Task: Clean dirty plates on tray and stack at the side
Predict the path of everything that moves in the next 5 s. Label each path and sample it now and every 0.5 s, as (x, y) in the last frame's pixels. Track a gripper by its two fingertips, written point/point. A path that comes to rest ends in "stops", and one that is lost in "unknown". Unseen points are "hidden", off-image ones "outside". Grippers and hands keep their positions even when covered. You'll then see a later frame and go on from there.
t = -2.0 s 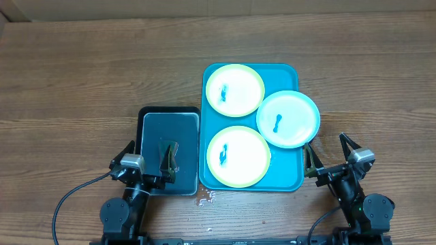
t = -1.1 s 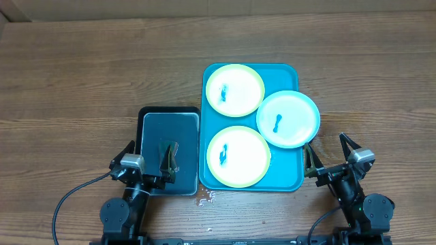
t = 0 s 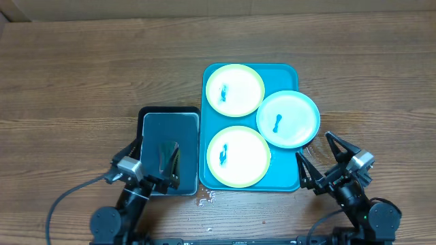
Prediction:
green and pink sponge: (168, 157) (168, 157) (168, 157) (168, 157) (168, 157) (168, 157) (168, 160) (172, 156) (167, 151) (202, 135) (214, 137)
robot's left gripper: (142, 137)/(176, 148) (135, 123)/(172, 126) (150, 144)/(180, 138) (138, 150)/(164, 143) (133, 157)/(162, 148) (159, 161)/(173, 157) (166, 161)/(168, 160) (162, 157)/(175, 155) (167, 153)/(167, 153) (196, 126)/(197, 126) (233, 145)/(234, 145)
robot's right gripper: (298, 152)/(326, 133) (311, 134)/(344, 126) (281, 136)/(305, 139) (259, 167)/(274, 168) (265, 158)/(275, 160) (261, 156)/(277, 159) (261, 156)/(277, 159) (261, 156)/(278, 159) (262, 157)/(277, 159) (268, 159)/(273, 160) (271, 160)/(271, 160)

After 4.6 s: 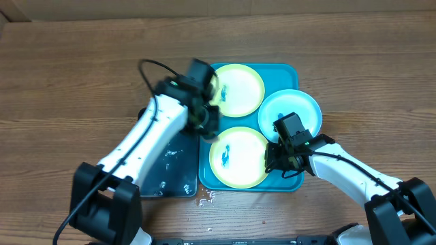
green and pink sponge: (209, 131) (215, 139) (222, 146) (223, 150) (220, 150) (217, 151) (241, 150) (241, 149) (227, 149) (222, 152) (231, 159)
robot's left gripper: (209, 129)/(209, 129) (237, 150)/(237, 150) (216, 156)/(216, 156) (252, 152)/(252, 151) (227, 166)/(227, 166) (215, 153)/(215, 153) (243, 148)/(244, 148) (253, 154)/(253, 154) (214, 149)/(214, 149) (237, 142)/(237, 142) (246, 163)/(246, 163)

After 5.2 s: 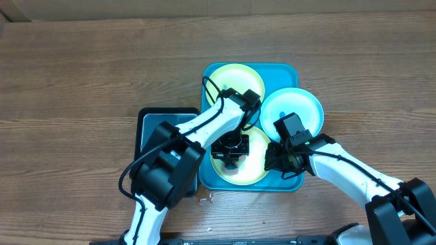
yellow plate: (242, 154) (240, 153) (245, 148) (243, 151) (242, 155) (242, 155) (246, 157) (226, 140) (196, 125) (177, 123) (178, 120)
green and pink sponge: (231, 161) (218, 150) (250, 133) (242, 144) (233, 154) (192, 138) (171, 148) (168, 154) stops
robot's left gripper: (228, 163)/(228, 163) (213, 149)/(213, 149) (249, 133)/(249, 133) (251, 154)/(251, 154) (234, 160)/(235, 160) (201, 130)/(201, 130) (162, 146)/(162, 146) (148, 148)/(180, 140) (97, 121)/(138, 102) (65, 138)/(112, 116) (61, 138)/(108, 116)
robot's right gripper: (272, 163)/(272, 163) (271, 163)/(271, 163) (272, 163)/(272, 163) (272, 162)/(272, 162) (272, 162)/(272, 162) (272, 162)/(272, 162) (277, 165)/(277, 165) (271, 146)/(271, 146) (227, 116)/(227, 116) (212, 122)/(212, 122) (212, 121)/(212, 121)

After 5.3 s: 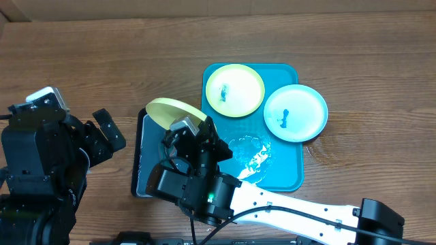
yellow plate: (178, 118) (178, 119) (191, 124) (236, 131) (240, 152) (247, 139) (307, 118) (373, 124) (345, 133) stops
robot's right gripper: (213, 120)/(213, 120) (212, 120)/(212, 120) (212, 122)/(213, 122) (278, 114)/(278, 114) (270, 156)/(270, 156) (272, 154)/(272, 154) (359, 121)/(359, 121) (385, 155)/(385, 155) (356, 152)/(368, 161) (320, 103)/(333, 109) (325, 129)/(325, 129)

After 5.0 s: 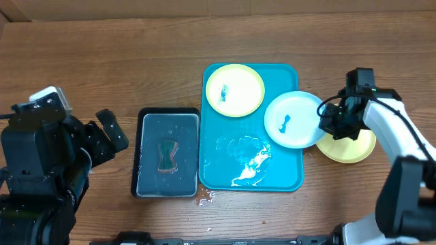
light blue plate: (296, 120) (271, 138) (249, 150) (248, 149) (248, 149) (248, 149) (245, 147) (244, 150) (243, 150) (243, 154) (242, 158)
green and pink sponge: (168, 156) (168, 156) (168, 156) (167, 154) (165, 148) (163, 141) (191, 131) (250, 142) (231, 148) (231, 155) (237, 164)
robot's left gripper: (68, 137)/(114, 115) (104, 132)/(146, 121) (133, 140)/(165, 134) (161, 152)/(174, 150) (167, 159)/(168, 159) (162, 136)/(162, 136) (190, 126)/(190, 126) (250, 137)/(250, 137) (216, 145)/(216, 145) (249, 144)/(249, 144) (239, 166)/(240, 166)
robot's right gripper: (325, 130)/(325, 130) (293, 149)/(293, 149) (279, 156)/(284, 157) (285, 144)/(292, 145) (295, 148)/(298, 149) (282, 148)/(286, 149) (274, 152)/(274, 152) (273, 154)/(274, 154) (273, 155)/(274, 155) stops

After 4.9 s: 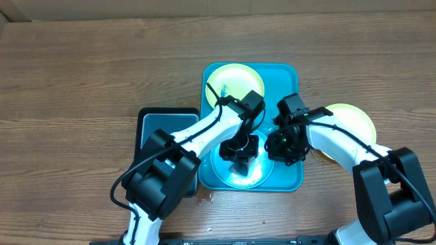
light blue plate: (242, 158) (241, 157) (245, 147) (246, 150) (240, 157) (241, 156) (243, 154) (249, 152) (198, 140) (173, 133) (168, 131)
green and pink sponge: (241, 165) (219, 162) (229, 139) (249, 152) (228, 159) (194, 142) (170, 138) (161, 154) stops
robot's left gripper: (245, 164)/(245, 164) (214, 159)/(215, 159) (232, 136)/(232, 136) (261, 155)/(261, 155) (230, 157)/(230, 157) (195, 138)/(195, 138) (160, 142)/(160, 142) (132, 141)/(163, 129) (89, 121)/(129, 101) (86, 130)/(127, 111) (90, 126)/(130, 106)
robot's right gripper: (273, 158)/(273, 158) (271, 159)/(271, 159) (273, 158)/(273, 158) (275, 158)/(275, 158) (271, 160)/(271, 160) (271, 159)/(271, 159) (273, 160)/(273, 160) (280, 153)/(280, 153) (221, 122)/(221, 122) (204, 127)/(204, 127) (203, 129)/(203, 129)

